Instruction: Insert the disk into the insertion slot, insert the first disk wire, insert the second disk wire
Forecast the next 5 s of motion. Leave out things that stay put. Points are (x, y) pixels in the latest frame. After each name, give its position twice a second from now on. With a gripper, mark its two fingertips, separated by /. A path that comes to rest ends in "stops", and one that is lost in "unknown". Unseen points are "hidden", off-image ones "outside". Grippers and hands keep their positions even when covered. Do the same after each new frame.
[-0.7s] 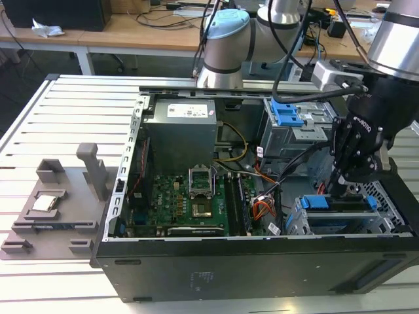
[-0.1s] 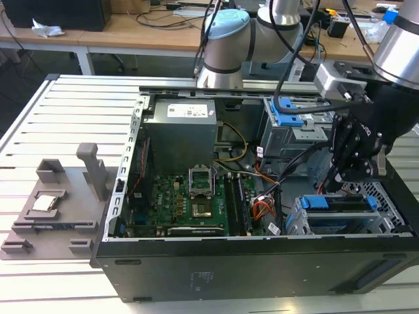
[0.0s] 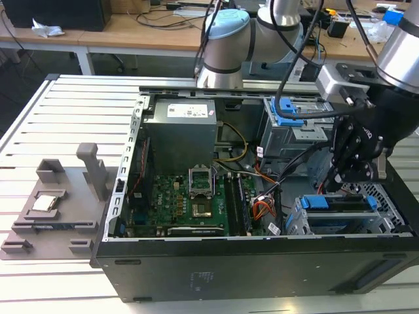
gripper: (333, 181)/(334, 183) (334, 179)/(335, 182) (337, 184)/(338, 186) (338, 185)/(338, 188) (339, 185)/(340, 188) (342, 186)/(343, 189) (343, 188)/(344, 190) stops

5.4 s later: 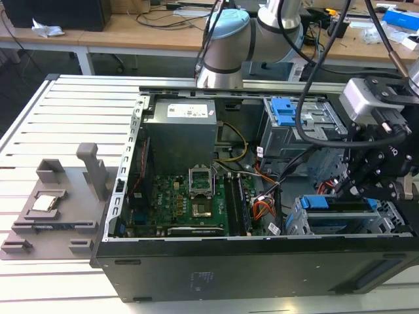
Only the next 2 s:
gripper: (346, 190)/(347, 193) (346, 194)/(347, 197) (345, 195)/(346, 198) (349, 186)/(353, 193) (357, 178)/(358, 179)

